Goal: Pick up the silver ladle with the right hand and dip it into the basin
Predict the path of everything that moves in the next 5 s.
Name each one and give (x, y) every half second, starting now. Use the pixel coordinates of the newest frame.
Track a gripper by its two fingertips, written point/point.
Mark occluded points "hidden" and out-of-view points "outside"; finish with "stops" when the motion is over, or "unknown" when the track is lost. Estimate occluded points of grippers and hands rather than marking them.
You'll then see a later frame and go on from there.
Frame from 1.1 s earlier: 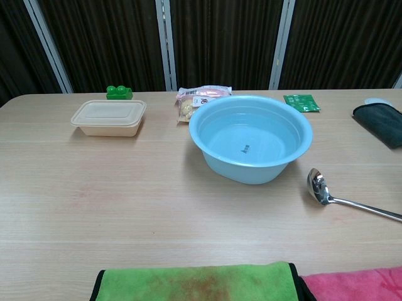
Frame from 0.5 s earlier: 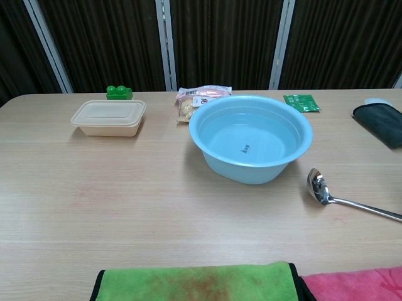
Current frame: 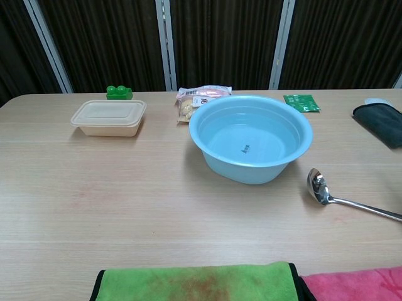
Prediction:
silver ladle: (357, 202) (357, 202) (357, 202) (357, 202) (357, 202) (360, 206) (367, 214) (379, 212) (401, 193) (401, 154) (401, 107)
gripper with orange fingertips: outside outside (397, 201)/(401, 220) (384, 205)/(395, 225) (380, 206)/(391, 225) (381, 210)/(385, 219) (387, 207)/(390, 213) (401, 198)/(401, 203) outside outside outside

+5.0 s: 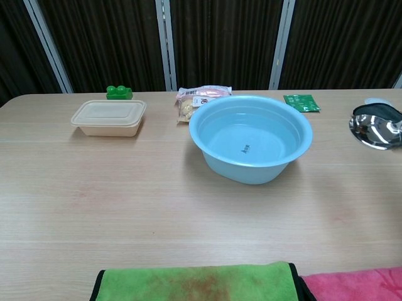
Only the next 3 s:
silver ladle: (401, 107) (352, 109) (311, 115) (286, 119) (269, 131) (262, 133) (265, 130)
gripper with orange fingertips: outside (380, 88)/(381, 93) (333, 94)/(337, 99) (305, 98)/(309, 103) (289, 113)/(292, 118) (282, 119)/(286, 124) (284, 114)/(288, 119)

